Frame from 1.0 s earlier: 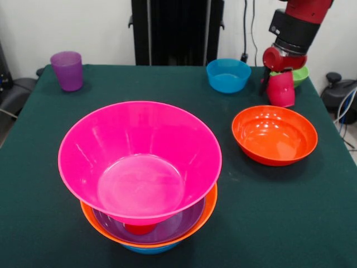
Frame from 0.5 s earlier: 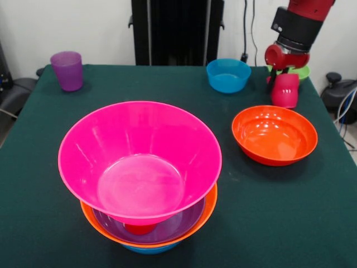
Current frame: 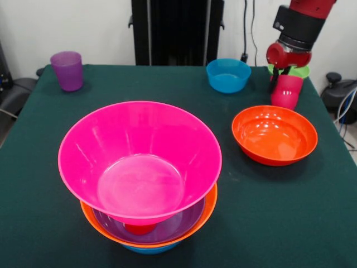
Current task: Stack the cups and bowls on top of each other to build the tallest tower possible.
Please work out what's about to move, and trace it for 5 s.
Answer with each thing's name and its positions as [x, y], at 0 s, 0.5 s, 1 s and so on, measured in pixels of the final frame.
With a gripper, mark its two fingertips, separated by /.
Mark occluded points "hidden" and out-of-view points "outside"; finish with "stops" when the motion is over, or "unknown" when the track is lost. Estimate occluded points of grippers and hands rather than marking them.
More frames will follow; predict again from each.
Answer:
pink cup: [286, 92] [291, 91] [301, 90] [313, 79] [321, 63] [342, 34] [355, 20] hidden hidden hidden hidden
gripper: [276, 92]/[275, 92] [277, 91]/[277, 91] [289, 88]/[289, 88] [298, 82]/[298, 82] [305, 65]/[305, 65] [320, 34]/[320, 34] outside outside outside outside outside

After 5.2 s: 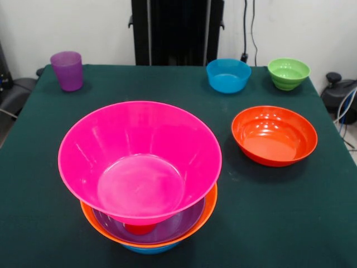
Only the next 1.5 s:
pink cup: hidden hidden [354, 30] [347, 36]
gripper: outside outside [349, 26]/[349, 26] [319, 55]/[319, 55]

